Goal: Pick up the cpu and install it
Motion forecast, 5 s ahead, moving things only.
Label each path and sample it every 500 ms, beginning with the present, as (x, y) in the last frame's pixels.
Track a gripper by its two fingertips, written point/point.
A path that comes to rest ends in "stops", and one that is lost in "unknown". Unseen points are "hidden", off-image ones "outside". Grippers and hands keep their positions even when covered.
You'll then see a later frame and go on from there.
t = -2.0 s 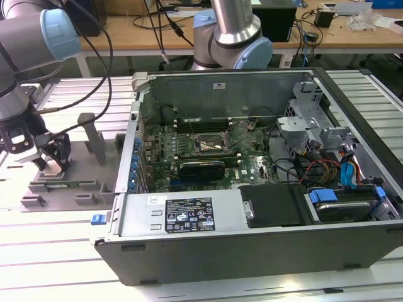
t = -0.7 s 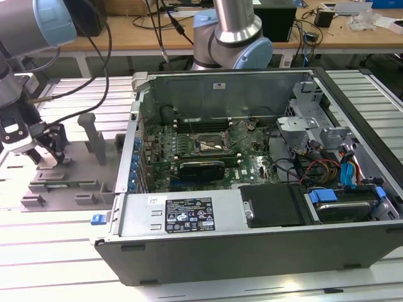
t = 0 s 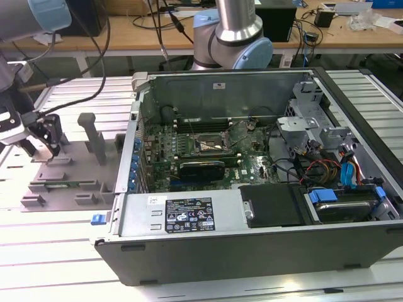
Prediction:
square silver CPU: (43, 155) (40, 151) (37, 147) (33, 142) (30, 137) (28, 132) (25, 128) (21, 124) (18, 120) (13, 111) (4, 97)
gripper: (54, 151)/(34, 152) (52, 147)/(31, 148) (49, 143)/(28, 144) (47, 139)/(25, 139) (44, 133)/(21, 134) (41, 128)/(18, 129) (38, 124)/(15, 125) (36, 120)/(13, 121) (34, 116)/(10, 117) (31, 111)/(6, 112) (19, 92)/outside

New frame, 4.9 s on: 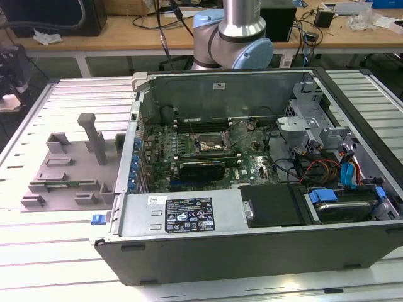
square silver CPU: (8, 104) (4, 95) (4, 94) (13, 93) (19, 93) (25, 93) (37, 93) (48, 92) (58, 92) (68, 92) (80, 91)
gripper: (22, 97)/outside (19, 91)/outside (23, 91)/outside (30, 90)/(4, 91) (38, 90)/(12, 91) (45, 90)/(19, 91) (55, 90)/(29, 91) (65, 90)/(39, 91) (78, 90)/(52, 91) (88, 90)/(62, 91) (97, 90)/(71, 91)

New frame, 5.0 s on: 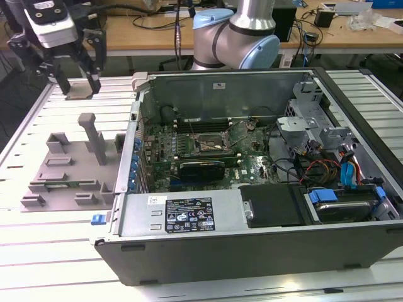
square silver CPU: (80, 91) (90, 91) (102, 91) (113, 91) (129, 90) (144, 90) (160, 89) (173, 89) (183, 89) (191, 89) (195, 90)
gripper: (97, 90)/(71, 91) (110, 90)/(84, 91) (120, 90)/(94, 91) (131, 90)/(106, 91) (145, 90)/(119, 91) (158, 90)/(133, 91) (176, 90)/(151, 91) (190, 90)/(165, 91) (203, 90)/(178, 91) (205, 90)/(179, 91) (208, 92)/(183, 92)

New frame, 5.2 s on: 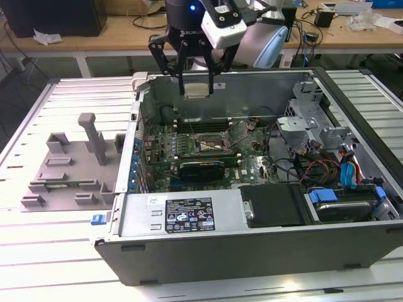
square silver CPU: (196, 91) (202, 94) (208, 98) (214, 103) (214, 108) (213, 113) (213, 118) (213, 121) (214, 124) stops
gripper: (211, 93)/(187, 94) (217, 97)/(193, 97) (222, 100)/(198, 100) (226, 105)/(203, 105) (226, 109)/(203, 109) (225, 114)/(202, 115) (224, 120)/(202, 120) (224, 123)/(202, 123) (224, 125)/(203, 125) stops

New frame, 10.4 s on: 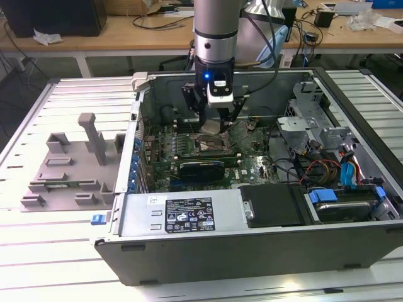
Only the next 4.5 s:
gripper: (221, 132)/(204, 126) (221, 132)/(205, 125) (220, 133)/(205, 125) (220, 133)/(205, 125) (219, 134)/(206, 124) (218, 134)/(207, 124) (217, 135)/(207, 124) (216, 135)/(208, 123) stops

